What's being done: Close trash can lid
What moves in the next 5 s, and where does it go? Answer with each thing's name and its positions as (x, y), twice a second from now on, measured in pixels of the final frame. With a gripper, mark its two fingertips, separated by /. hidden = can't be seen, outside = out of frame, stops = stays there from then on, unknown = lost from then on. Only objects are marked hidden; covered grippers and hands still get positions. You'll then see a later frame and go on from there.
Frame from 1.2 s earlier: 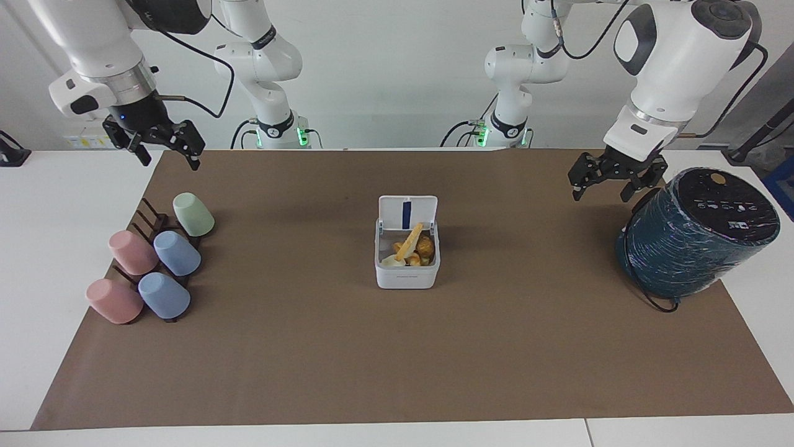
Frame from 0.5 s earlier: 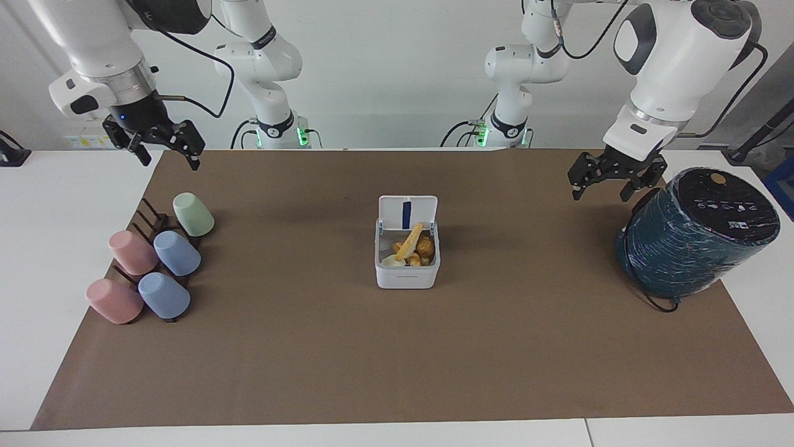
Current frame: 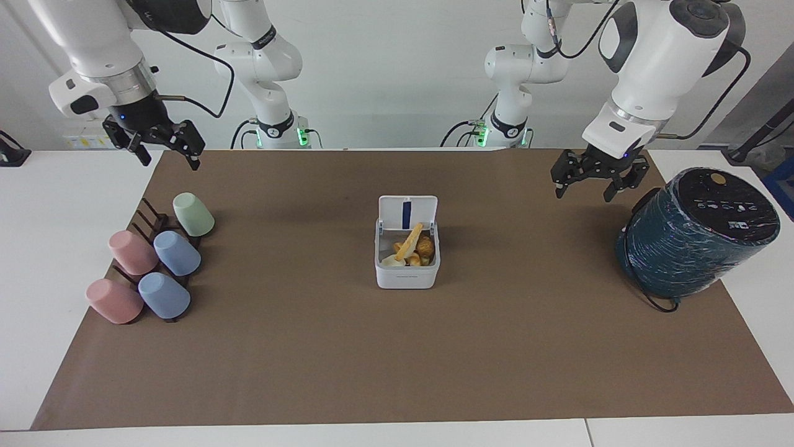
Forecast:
white trash can lid: (407, 211) (407, 211) (407, 211) (407, 211) (407, 211) (407, 215) (407, 221) (407, 233) (407, 240) stops
robot's left gripper: (562, 195)/(607, 198) (544, 196)/(570, 196) (485, 186)/(490, 185) (451, 189)/(451, 189) (427, 196)/(427, 196) (423, 207)/(424, 207) (419, 220)/(420, 220) (408, 243)/(408, 243) (408, 262)/(408, 262) (408, 264)/(408, 264) (414, 258)/(414, 258)

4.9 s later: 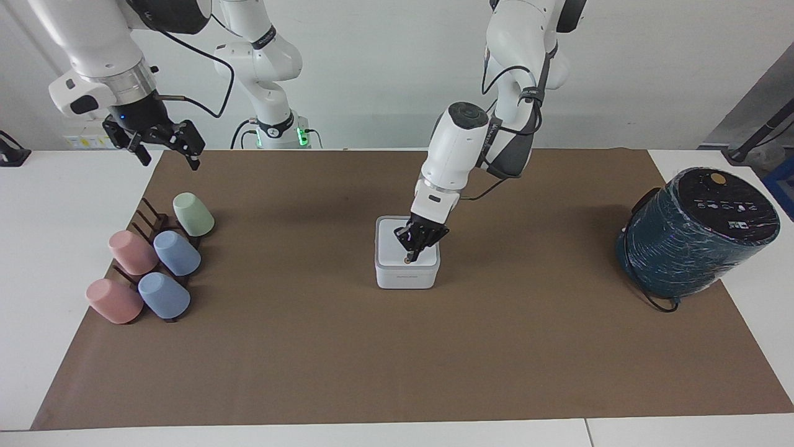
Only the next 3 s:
robot's left gripper: (412, 260)/(412, 260) (444, 251)/(444, 251) (526, 239)/(526, 239) (578, 204)/(579, 204) (581, 187)/(582, 187) (575, 188)/(597, 187) (571, 183)/(614, 182)

